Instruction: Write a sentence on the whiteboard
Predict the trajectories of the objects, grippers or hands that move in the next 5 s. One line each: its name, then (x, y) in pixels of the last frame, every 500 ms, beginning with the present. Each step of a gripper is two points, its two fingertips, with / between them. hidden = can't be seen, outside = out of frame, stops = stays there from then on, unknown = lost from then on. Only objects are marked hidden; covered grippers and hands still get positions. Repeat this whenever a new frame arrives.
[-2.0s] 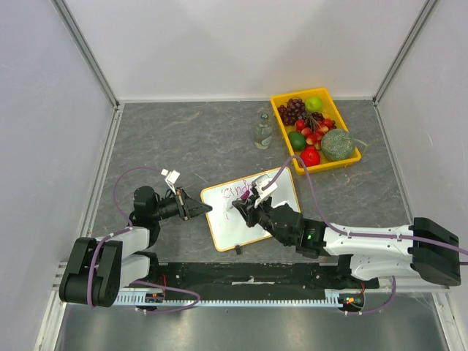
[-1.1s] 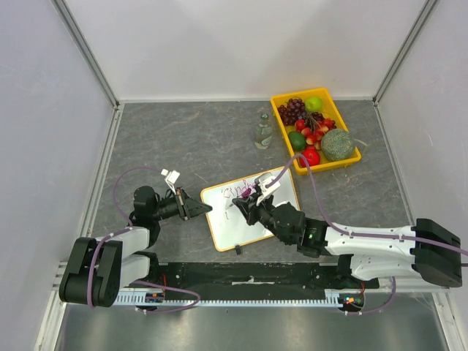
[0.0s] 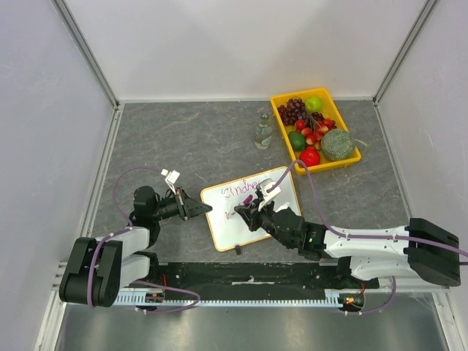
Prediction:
magenta-capped marker: (241, 206) (241, 206) (242, 204) (245, 200) (247, 204) (252, 201) (254, 199) (255, 199) (256, 199) stops
robot's right gripper: (237, 205)/(237, 205) (238, 205)/(238, 205) (239, 203)/(239, 203) (243, 197)/(243, 197) (243, 203)/(243, 203) (249, 201)/(249, 201) (251, 196)/(251, 196) (251, 196)/(251, 196) (254, 199)/(254, 199) (257, 197)/(257, 197) (257, 196)/(257, 196)

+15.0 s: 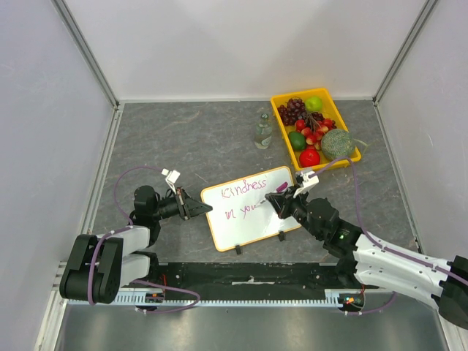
magenta-capped marker: (272, 195) (272, 194) (272, 193) (272, 192) (273, 193) (274, 194) (274, 194) (276, 193) (278, 192) (277, 187) (281, 183)
robot's right gripper: (268, 194)/(268, 194) (271, 196)/(271, 196) (269, 192)/(269, 192) (269, 191)/(269, 191) (272, 193)/(272, 193) (272, 195)/(272, 195) (272, 192)/(272, 192) (274, 190)/(274, 190) (275, 191)/(275, 191) (274, 185)/(274, 185) (279, 182)/(279, 182)

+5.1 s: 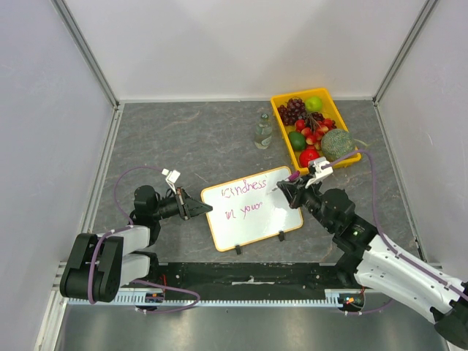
magenta-capped marker: (283, 183) (282, 185) (282, 189) (284, 194) (284, 192) (284, 189) (286, 190) (286, 192) (287, 191) (288, 190) (290, 188)
robot's right gripper: (280, 182)/(280, 182) (278, 184)/(278, 184) (279, 188)/(279, 188) (280, 194)/(280, 194) (280, 191)/(280, 191) (282, 186)/(282, 186) (283, 189)/(283, 189) (283, 192)/(283, 192) (284, 190)/(284, 190) (286, 189)/(286, 189) (288, 186)/(288, 186)

